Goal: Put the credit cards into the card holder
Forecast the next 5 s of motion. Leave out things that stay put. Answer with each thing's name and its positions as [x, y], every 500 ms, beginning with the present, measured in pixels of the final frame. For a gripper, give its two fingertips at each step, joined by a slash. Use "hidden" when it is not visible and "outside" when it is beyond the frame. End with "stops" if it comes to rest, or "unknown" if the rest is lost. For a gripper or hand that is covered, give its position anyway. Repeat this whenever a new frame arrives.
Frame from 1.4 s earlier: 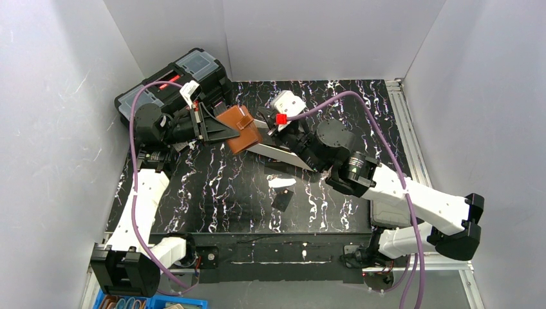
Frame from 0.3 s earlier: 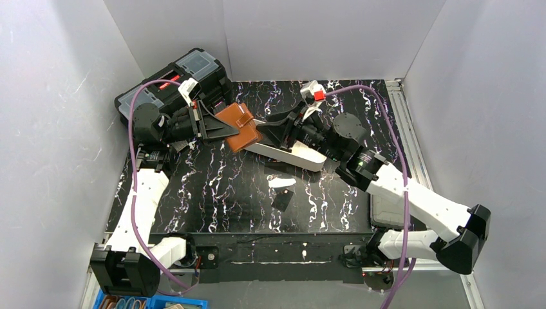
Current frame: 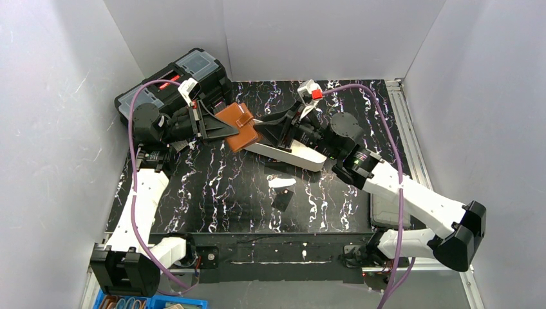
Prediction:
robot's right gripper: [254, 125]/[261, 116] [248, 119]/[253, 113] [247, 123]/[253, 115] [250, 122]/[255, 115] [248, 121]/[251, 116] [246, 120]/[250, 114] [249, 120]/[253, 114] [250, 120]/[253, 115] [253, 113]/[253, 113] stops

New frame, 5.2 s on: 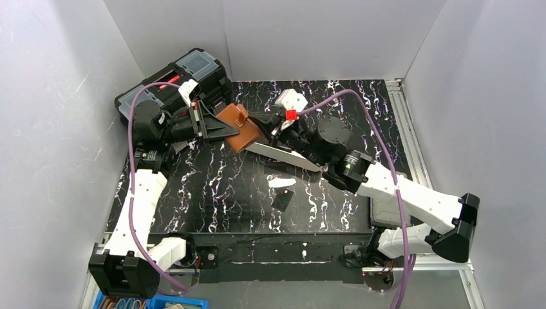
brown leather card holder: [239, 128] [239, 128] [239, 128] [239, 127] [238, 127] [239, 130] [250, 141] hidden [246, 195] stops
robot's left gripper: [239, 132]/[239, 131] [239, 132]/[239, 131] [239, 132]/[239, 132] [239, 131]/[239, 130] [239, 130]/[239, 130] [235, 132]/[236, 130] [218, 134]/[223, 131] [201, 150]/[210, 142] [200, 151]/[209, 145] [203, 162]/[213, 168] [227, 190]/[228, 200]
robot's right gripper: [248, 115]/[248, 115] [229, 124]/[229, 124] [263, 106]/[278, 95] [255, 136]/[268, 122] [240, 134]/[244, 127] [252, 133]/[253, 132] [249, 156]/[250, 154] [250, 188]/[251, 187] [242, 217]/[250, 194] [246, 185]/[256, 171] [250, 185]/[255, 180]

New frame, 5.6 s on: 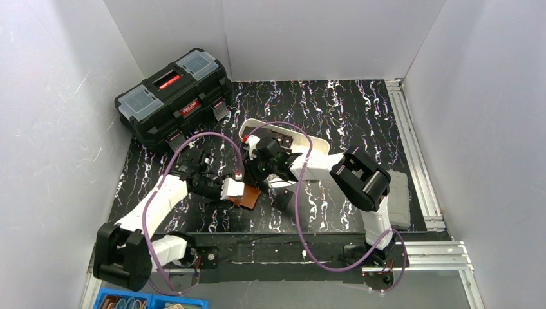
robot's left gripper: [231, 194]/[229, 206] [236, 191]/[234, 200] [238, 192]/[237, 200] [236, 195]/[232, 210] [238, 191]/[236, 204] [240, 192]/[239, 203] [239, 197]/[238, 207] [240, 201]/[240, 201] [234, 192]/[234, 192] [237, 199]/[237, 211] [237, 202]/[238, 212]
robot's right gripper: [243, 180]/[248, 177] [243, 184]/[247, 182] [245, 186]/[247, 185] [245, 186]/[247, 185] [246, 186]/[247, 185] [246, 184]/[247, 184] [251, 192]/[252, 192] [249, 193]/[250, 193] stops

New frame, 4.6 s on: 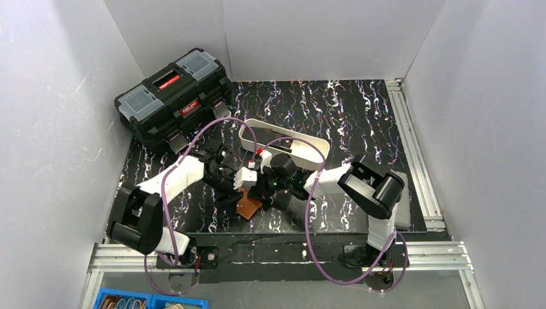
robot's left gripper: [237, 199]/[236, 211] [237, 203]/[238, 214] [240, 206]/[240, 207] [242, 203]/[242, 203] [242, 202]/[242, 202] [243, 199]/[244, 201] [243, 197]/[245, 204] [227, 177]/[236, 193] [219, 184]/[225, 193] [228, 199]/[228, 200] [229, 197]/[229, 198]

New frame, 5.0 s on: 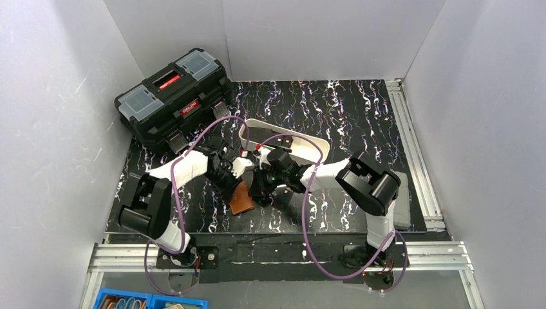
robot's right gripper: [248, 194]/[249, 193] [248, 195]/[249, 195] [253, 199]/[259, 195] [244, 205]/[250, 198] stops

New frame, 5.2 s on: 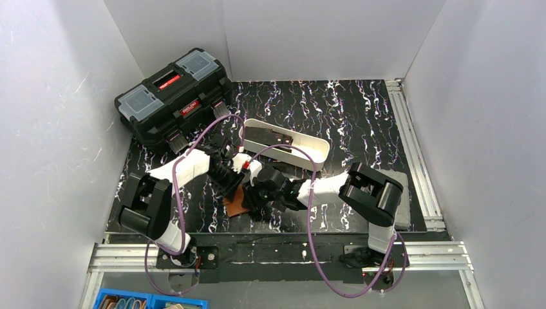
robot's left gripper: [229, 198]/[233, 202] [230, 182]/[236, 188] [206, 162]/[217, 167] [201, 168]/[214, 173] [200, 170]/[213, 175] [200, 170]/[211, 180] [215, 187]/[216, 190] [226, 188]/[226, 189] [230, 186]/[230, 188] [225, 186]/[225, 188] [225, 190]/[226, 192]
robot's right gripper: [242, 204]/[248, 199] [238, 192]/[246, 186] [236, 194]/[245, 186] [229, 206]/[235, 200] [227, 205]/[233, 200] [228, 201]/[231, 199] [232, 198]/[232, 198] stops

